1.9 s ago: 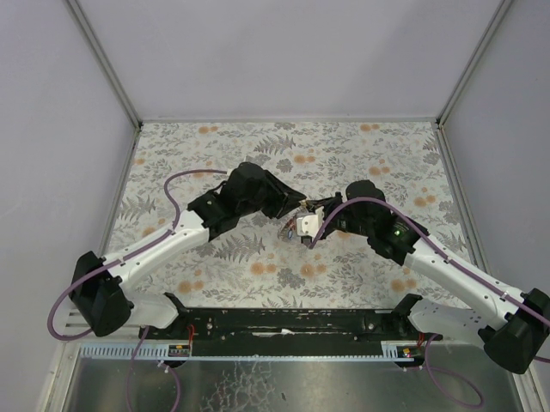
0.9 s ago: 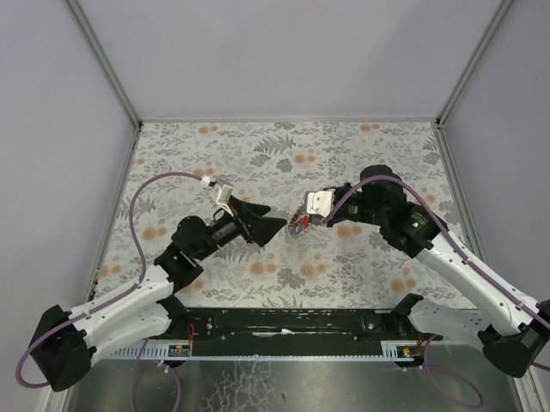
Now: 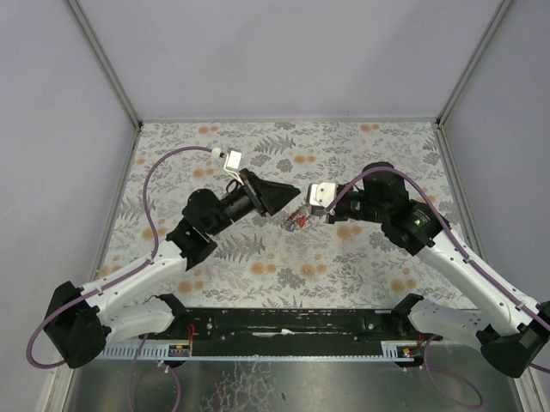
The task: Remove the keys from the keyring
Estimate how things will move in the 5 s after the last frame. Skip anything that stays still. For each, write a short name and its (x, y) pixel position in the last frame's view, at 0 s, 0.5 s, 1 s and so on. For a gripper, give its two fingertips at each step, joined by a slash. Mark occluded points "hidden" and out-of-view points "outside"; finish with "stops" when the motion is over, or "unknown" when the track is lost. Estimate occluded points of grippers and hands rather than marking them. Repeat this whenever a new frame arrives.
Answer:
red-headed key: (302, 221) (301, 224) (299, 223) (300, 225) (300, 225) (300, 223) (301, 225) (300, 224) (297, 223) (291, 222) (289, 222)
blue-headed key: (291, 227) (292, 229) (291, 228) hidden hidden (291, 228) (293, 231) (293, 231) (289, 229) (282, 226) (279, 226)
robot's left gripper: (294, 186)/(299, 188) (296, 205)/(299, 205) (274, 205)/(293, 216) (288, 205)/(303, 219) (296, 202)/(306, 212) (300, 199)/(307, 206) (300, 202)/(306, 207) (305, 207)/(306, 207) (303, 208)/(303, 208) (297, 210)/(297, 211) (297, 209)/(297, 210)
robot's right gripper: (311, 198)/(311, 198) (309, 198)/(309, 198) (309, 196)/(309, 196) (309, 198)/(309, 198) (309, 199)/(309, 199) (309, 199)/(309, 199) (309, 199)/(309, 199) (309, 199)/(309, 199) (312, 201)/(312, 201) (307, 202)/(307, 202) (302, 205)/(302, 205)

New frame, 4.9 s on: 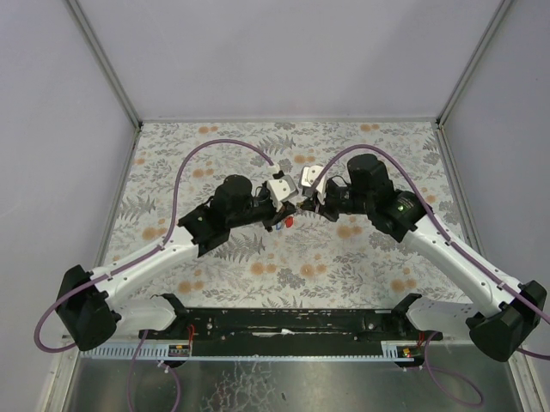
large metal keyring: (289, 214) (288, 214) (282, 218) (294, 220) (303, 222) (306, 225) (301, 229) (298, 234) (299, 232) (302, 230) (304, 230)
red-headed key: (289, 221) (288, 222) (282, 227) (289, 228) (292, 229) (295, 230) (300, 234) (303, 236) (301, 238) stops
blue-headed key: (279, 226) (278, 226) (272, 231) (281, 233) (284, 231) (286, 232) (294, 240) (300, 245) (297, 246) (295, 244) (290, 241)
robot's left gripper: (296, 209)/(297, 210) (295, 210)/(296, 211) (291, 211)/(291, 212) (296, 212)/(297, 214) (288, 208)/(296, 223) (285, 198)/(291, 215) (296, 205)/(299, 217) (302, 205)/(303, 215) (302, 208)/(303, 214) stops

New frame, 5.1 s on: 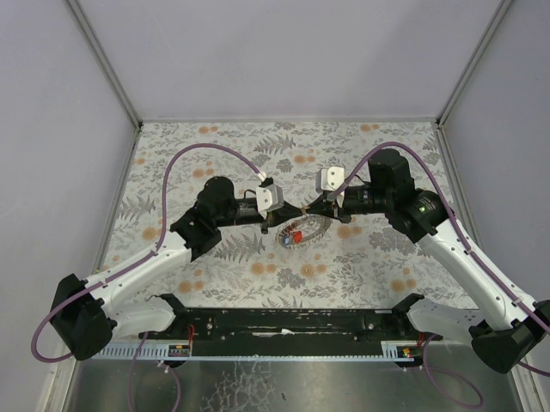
large metal keyring: (304, 230) (300, 229) (295, 228) (295, 228) (292, 228) (293, 226) (304, 225) (300, 229) (305, 231) stops
red-headed key: (297, 236) (296, 235) (295, 235) (298, 236) (297, 234) (297, 232) (305, 232) (294, 234) (308, 237) (314, 240) (310, 242)
blue-headed key: (288, 240) (289, 241) (289, 242) (293, 245) (292, 243) (291, 241) (293, 239) (282, 236) (303, 245) (314, 249) (312, 250)
robot's left gripper: (303, 212)/(303, 213) (296, 207)/(296, 207) (292, 204)/(292, 204) (293, 210)/(293, 211) (288, 208)/(288, 208) (288, 205)/(288, 206) (288, 208)/(294, 215) (299, 198)/(302, 207) (303, 212)/(304, 221) (305, 214)/(305, 217) (305, 216)/(305, 217)

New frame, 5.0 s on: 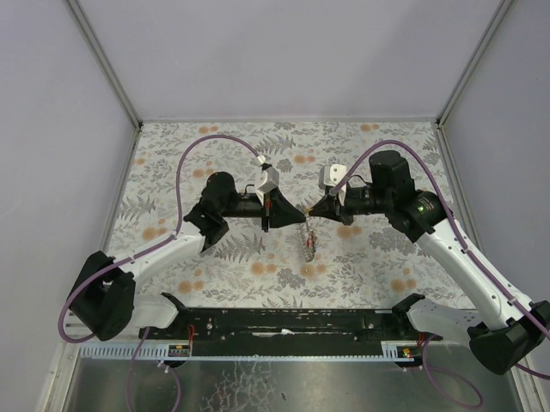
large metal keyring: (308, 233) (296, 228) (295, 231) (295, 235) (306, 223) (304, 228) (310, 228) (305, 228) (309, 232) stops
red-headed key: (309, 242) (303, 235) (303, 236) (302, 237) (316, 227) (308, 234) (310, 233) (311, 234) (313, 237) stops
blue-headed key: (312, 250) (304, 244) (304, 245) (304, 246) (319, 234) (304, 242) (303, 241) (308, 243) (311, 246) (306, 246) (307, 248)
robot's left gripper: (306, 216)/(306, 217) (297, 212)/(297, 212) (293, 208)/(293, 209) (294, 207)/(295, 208) (296, 210)/(297, 211) (296, 206)/(300, 214) (298, 197)/(302, 209) (297, 201)/(300, 214) (306, 209)/(308, 220) stops

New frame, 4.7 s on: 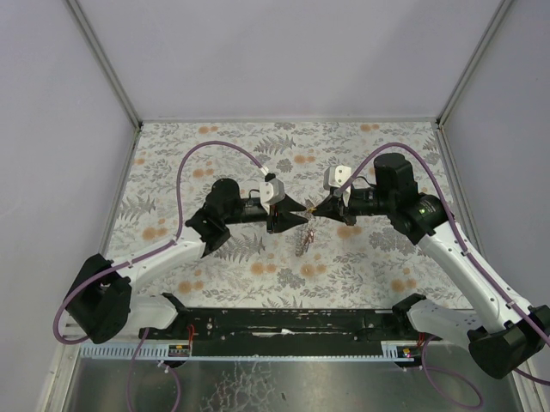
large metal keyring: (305, 230) (306, 234) (309, 235) (309, 232) (308, 232) (308, 234) (308, 236) (304, 237) (301, 239) (300, 241) (295, 245)
yellow-headed key: (314, 209) (314, 209) (314, 209) (314, 210) (314, 210) (314, 210) (314, 210) (315, 214) (315, 220) (312, 223) (309, 226)
robot's left gripper: (307, 209)/(309, 219) (309, 214)/(310, 220) (311, 216)/(311, 220) (310, 213)/(311, 219) (311, 214)/(311, 219) (310, 217)/(310, 220) (310, 218)/(310, 218) (301, 214)/(302, 214) stops
robot's right gripper: (313, 211)/(313, 211) (313, 211)/(313, 211) (313, 211)/(313, 211) (314, 211)/(314, 211) (313, 211)/(313, 211) (313, 212)/(313, 212) (314, 211)/(314, 211) (317, 215)/(317, 215) (316, 221)/(316, 221) (314, 218)/(314, 218) (310, 229)/(310, 229)

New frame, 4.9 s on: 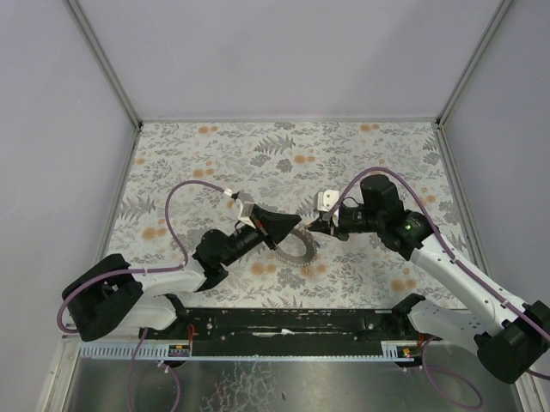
large metal keyring: (295, 245) (299, 239) (306, 241) (313, 241) (311, 243) (303, 243) (304, 243) (309, 245) (312, 246) (311, 244) (308, 243)
yellow-headed key: (308, 227) (314, 220) stops
red-headed key: hidden (301, 242) (305, 242) (316, 245) (316, 248) (308, 249) (311, 248) (319, 247) (320, 248) (317, 246) (314, 245)
blue-headed key: hidden (291, 246) (298, 248) (314, 253) (314, 257) (302, 255) (306, 255) (319, 256) (319, 257) hidden hidden
robot's left gripper: (299, 214)/(300, 214) (301, 211)/(303, 213) (294, 213)/(298, 224) (298, 214)/(301, 223) (306, 219)/(307, 228) (309, 220)/(310, 228) (311, 224)/(311, 230) (311, 227)/(311, 229) (312, 226)/(313, 229) (313, 228)/(313, 228) (306, 224)/(306, 225)
robot's right gripper: (309, 227)/(309, 227) (315, 214)/(315, 214) (317, 219)/(317, 219) (315, 223)/(315, 223) (315, 223)/(315, 223) (314, 223)/(314, 223) (314, 223)/(314, 223) (314, 222)/(314, 222) stops

